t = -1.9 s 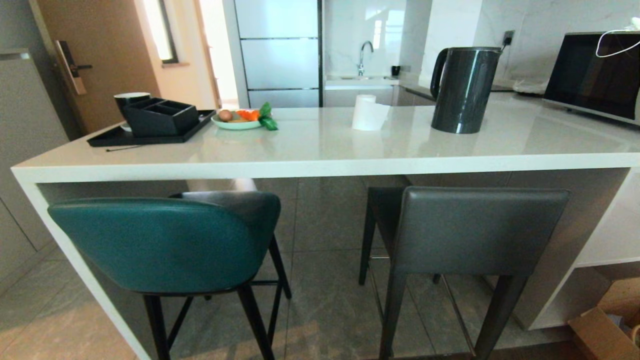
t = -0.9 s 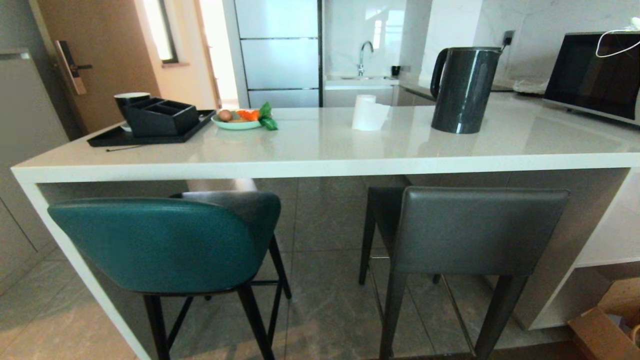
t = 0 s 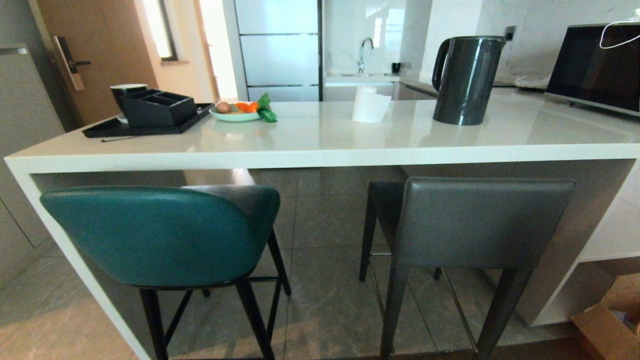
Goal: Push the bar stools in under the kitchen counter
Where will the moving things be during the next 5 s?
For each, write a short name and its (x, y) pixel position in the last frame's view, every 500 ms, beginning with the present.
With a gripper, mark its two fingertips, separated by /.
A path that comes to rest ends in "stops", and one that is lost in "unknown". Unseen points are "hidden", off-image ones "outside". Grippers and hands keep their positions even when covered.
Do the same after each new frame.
teal bar stool: (177, 253) (165, 231) (164, 230) (165, 230) (197, 230) (237, 231) (262, 231) (286, 230) stops
robot's left gripper: outside outside outside outside outside outside outside outside outside outside (30, 330)/(33, 331)

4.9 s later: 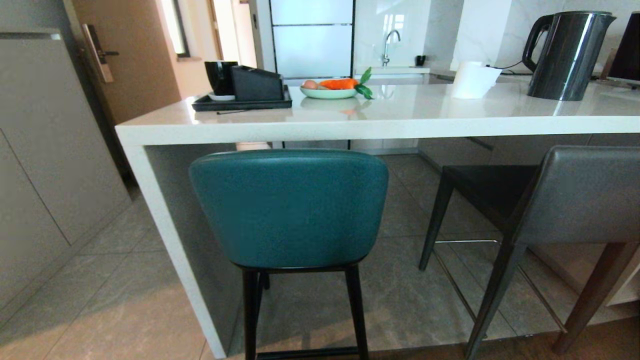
robot's left gripper: outside (119, 247)/(121, 247) (175, 201)/(176, 201) (192, 201)/(193, 201) (210, 192)/(211, 192) (213, 191)/(214, 191) (212, 190)/(213, 190) (204, 184)/(205, 184) (209, 183)/(210, 183) (227, 186)/(228, 186) (241, 193)/(242, 193)
robot's right gripper: outside (634, 258)/(636, 258) (529, 215)/(530, 214) (477, 195)/(478, 195) (456, 191)/(458, 190) (439, 186)/(441, 186) (422, 180)/(423, 179) (400, 177)/(401, 177) (387, 175)/(388, 175) (377, 180)/(379, 180) (379, 180)/(380, 180)

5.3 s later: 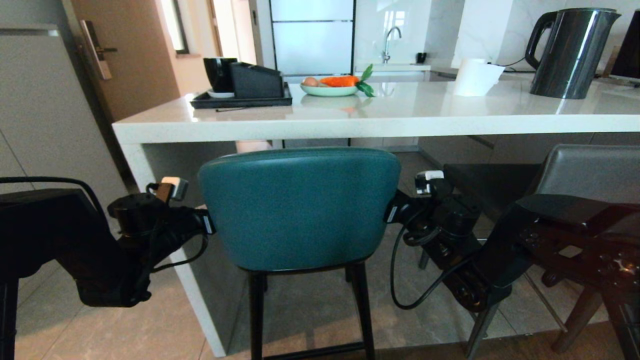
teal bar stool: (301, 231) (306, 236) (313, 244) (312, 255) (308, 262) (307, 265) (304, 261) stops
robot's left gripper: (240, 195)/(240, 195) (240, 200)/(241, 201) (244, 208)/(245, 208) (234, 230)/(235, 231) (229, 230)/(230, 230) (228, 232)/(229, 232) (228, 232)/(229, 232) (229, 232)/(230, 232) (229, 233)/(231, 233) (229, 230)/(231, 230) (226, 213)/(227, 213)
robot's right gripper: (377, 181)/(379, 181) (382, 188)/(383, 187) (393, 192)/(395, 191) (400, 197)/(401, 197) (405, 211)/(406, 210) (403, 213)/(405, 213) (398, 212)/(399, 212) (396, 213)/(398, 212) (395, 215)/(397, 214) (393, 210)/(395, 209) (396, 209)/(397, 208)

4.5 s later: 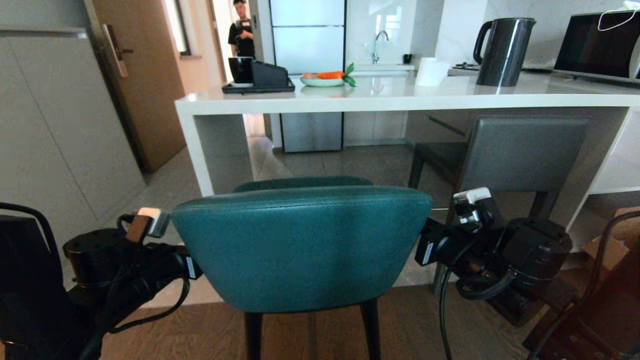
robot's left gripper: (229, 230)/(231, 231) (226, 214)/(227, 214) (225, 216)/(226, 216) (210, 218)/(211, 218) (195, 216)/(196, 216) (165, 217)/(166, 218) (143, 194)/(144, 194) (78, 176)/(78, 177) outside outside outside
robot's right gripper: (394, 211)/(395, 210) (396, 209)/(397, 208) (396, 205)/(398, 205) (406, 204)/(407, 204) (420, 202)/(422, 201) (477, 188)/(478, 188) (541, 180)/(543, 180) outside outside stops

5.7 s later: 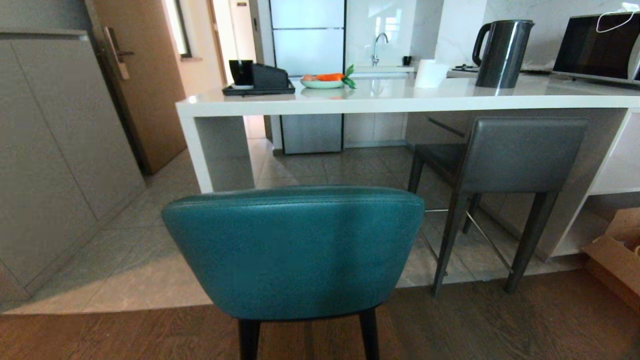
teal bar stool: (296, 262) (296, 262) (296, 262) (296, 262) (296, 262) (296, 262) (296, 262) (296, 262) (296, 262) (271, 262) (222, 261)

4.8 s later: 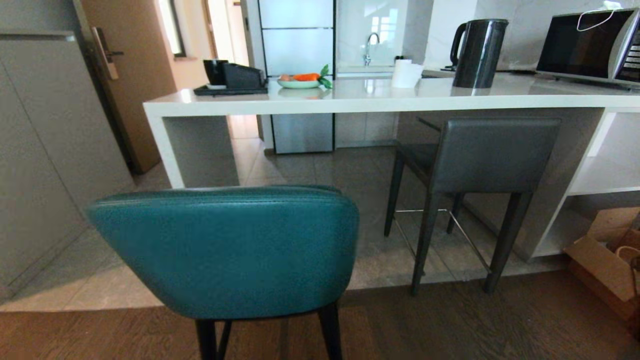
teal bar stool: (238, 261) (197, 262) (157, 263) (122, 263) (99, 261) (81, 260) (73, 260) (66, 265) (48, 283) (27, 304) (15, 323)

